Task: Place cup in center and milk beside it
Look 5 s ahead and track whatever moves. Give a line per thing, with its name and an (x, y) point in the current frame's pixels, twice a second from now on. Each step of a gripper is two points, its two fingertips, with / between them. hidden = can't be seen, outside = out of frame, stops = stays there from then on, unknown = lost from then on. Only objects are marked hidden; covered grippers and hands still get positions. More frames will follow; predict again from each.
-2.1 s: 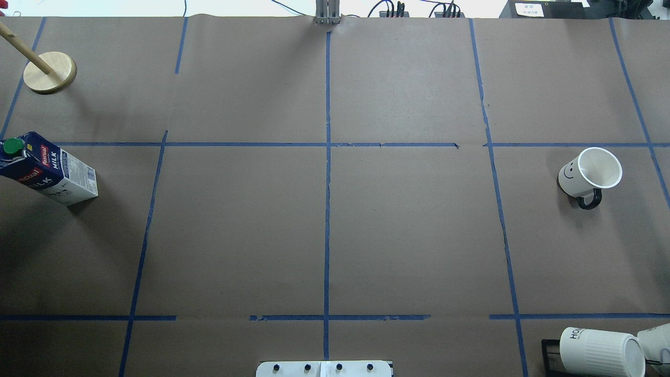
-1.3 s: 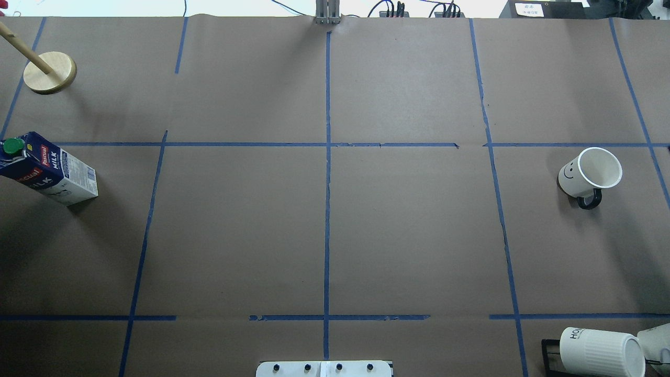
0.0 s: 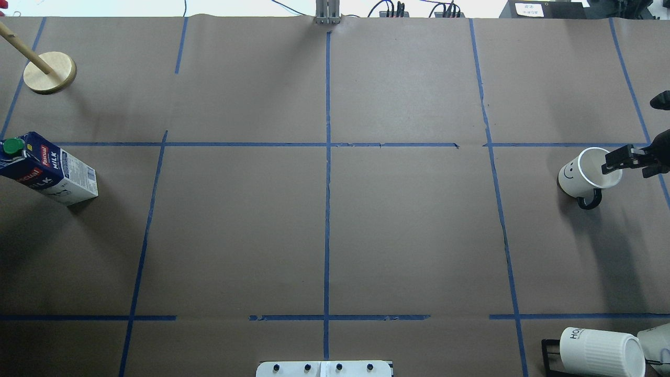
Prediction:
white mug with black handle: (589, 175) (589, 175) (576, 166) (523, 145) (438, 132) (370, 142) (350, 149) (345, 152) stops
robot's right gripper: (603, 171)/(642, 174) (597, 179)/(628, 182) (599, 176)/(605, 176) (551, 138)/(553, 139) (449, 134)/(451, 135) (385, 149)/(387, 149) (366, 154)/(368, 154) (361, 159)/(363, 160) (350, 144)/(379, 153) (395, 95)/(437, 103) (533, 69)/(577, 68)

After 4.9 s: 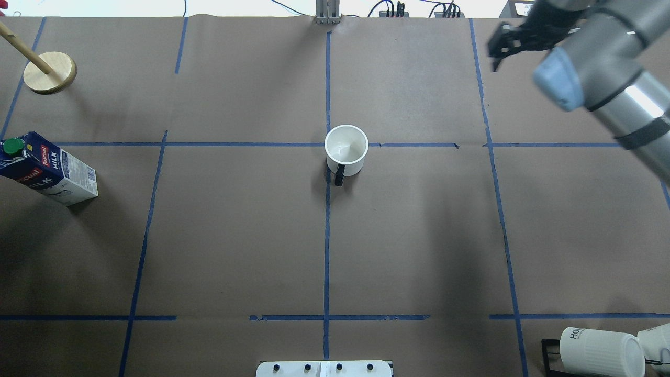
blue and white milk carton: (48, 169) (48, 169) (48, 169) (48, 169) (48, 169) (54, 163) (66, 154) (79, 143) (155, 129) (238, 136) (302, 144)
robot's left gripper: outside outside outside outside/(7, 124) outside/(32, 144) outside/(43, 156) (6, 164)/(45, 159) (50, 135)/(70, 132) (143, 103)/(163, 102) (255, 111)/(276, 110) (290, 131)/(310, 131)
robot's right gripper: (495, 71)/(539, 72) (652, 94)/outside outside outside outside outside outside stops

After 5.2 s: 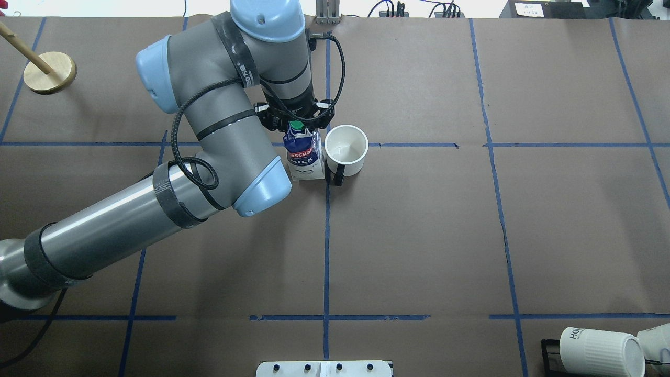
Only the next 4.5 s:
robot's left gripper: (292, 135)/(311, 134) (287, 138)/(317, 137) (257, 105)/(303, 103) (129, 69)/(174, 77) outside outside outside outside stops

